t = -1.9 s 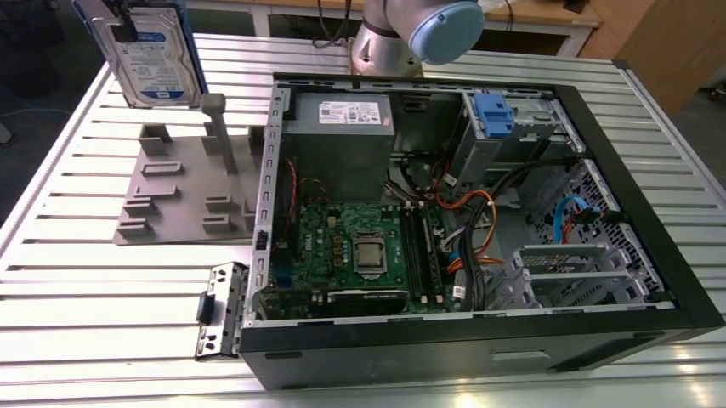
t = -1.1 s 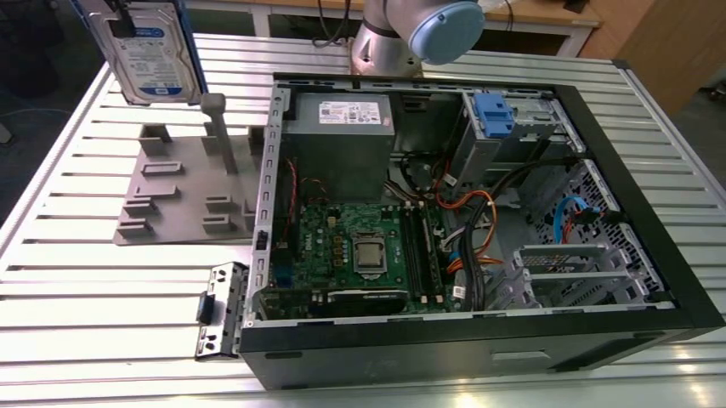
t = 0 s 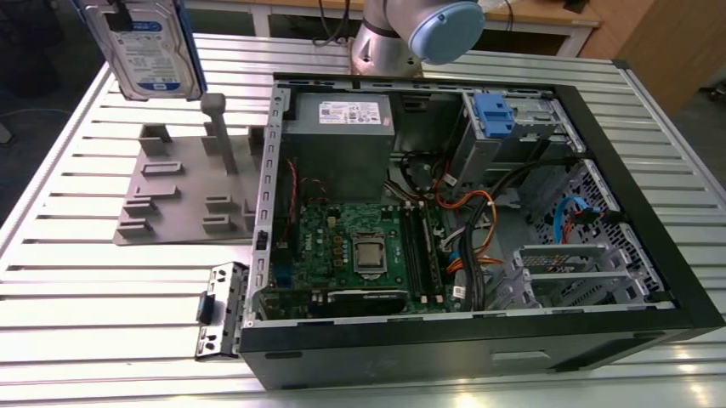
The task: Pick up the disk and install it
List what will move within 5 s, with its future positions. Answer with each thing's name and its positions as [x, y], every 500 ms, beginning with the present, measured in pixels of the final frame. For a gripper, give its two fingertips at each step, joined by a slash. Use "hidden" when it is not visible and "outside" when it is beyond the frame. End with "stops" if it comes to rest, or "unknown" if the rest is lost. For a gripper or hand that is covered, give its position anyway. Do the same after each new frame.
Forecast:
hard disk in blue caddy: [145, 45] [144, 44] [143, 42] [143, 40] [142, 37] [141, 35] [140, 31] [138, 26] [136, 21] [134, 18] [132, 14]
gripper: [132, 25]/[126, 37] [131, 22]/[124, 34] [129, 19]/[123, 31] [128, 16]/[122, 28] [127, 14]/[120, 26] [125, 11]/[119, 23] [123, 4]/[116, 16] outside/[112, 8] outside outside outside

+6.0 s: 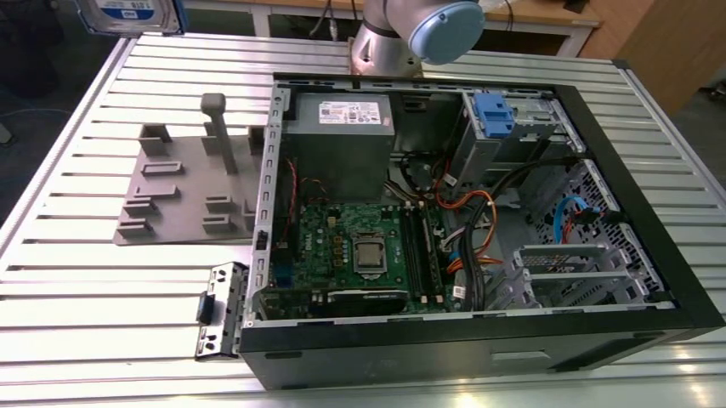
hard disk in blue caddy: [127, 7] [126, 5] [125, 3] [123, 2] [124, 1] [127, 0] [137, 0] [149, 0] [166, 1] [183, 1] [199, 2]

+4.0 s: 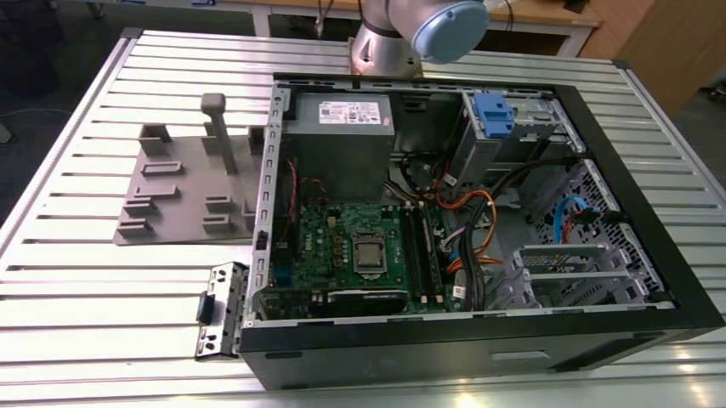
hard disk in blue caddy: [166, 1] [183, 1] [199, 2] [216, 2] [231, 2] [250, 2] [266, 2] [279, 2] [296, 3] [312, 3] [324, 3]

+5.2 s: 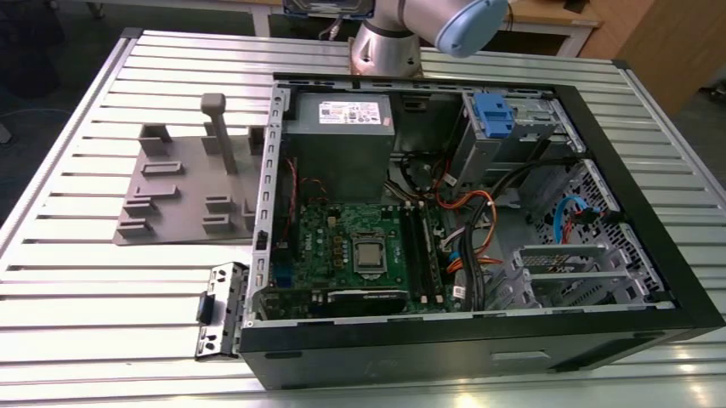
hard disk in blue caddy: [329, 3] [339, 3] [350, 3] [361, 3] [371, 3] [376, 4] [380, 4] [384, 4] [387, 5] [390, 8] [392, 10]

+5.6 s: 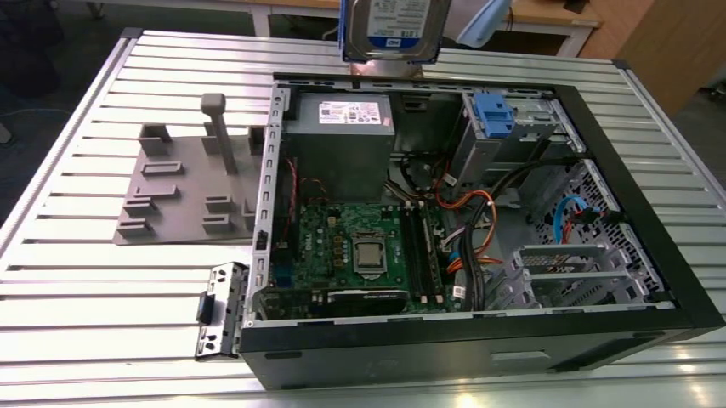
hard disk in blue caddy: [395, 14] [398, 23] [402, 32] [405, 44] [408, 54] [411, 62] [413, 71] [416, 78] [419, 85] [420, 92] [423, 98]
gripper: outside outside outside outside/[396, 13] [393, 9]/[398, 27] [394, 19]/[399, 38] [395, 28]/[400, 48] [397, 36]/[402, 57] [398, 44]/[403, 65] [399, 51]/[405, 73] [401, 59]/[407, 82]

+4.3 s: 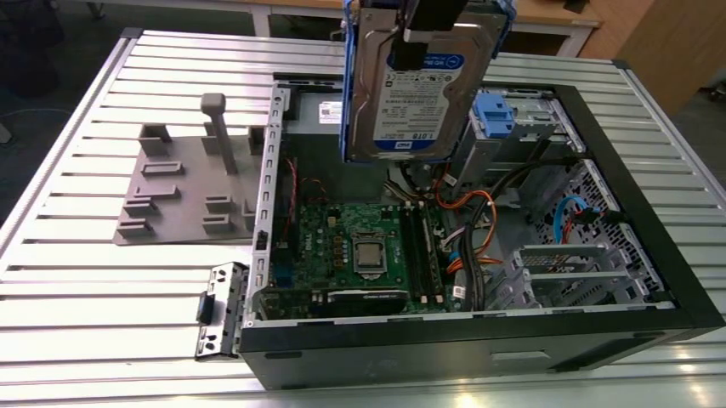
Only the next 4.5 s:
hard disk in blue caddy: [420, 90] [421, 95] [424, 102] [427, 107] [429, 111] [432, 116] [439, 120] [451, 122] [468, 126] [488, 131]
gripper: [399, 48]/[404, 70] [401, 56]/[406, 78] [402, 64]/[408, 87] [404, 68]/[410, 92] [406, 73]/[412, 97] [409, 78]/[415, 102] [417, 82]/[424, 106] [432, 84]/[440, 109] [450, 88]/[459, 112] [469, 93]/[478, 118]

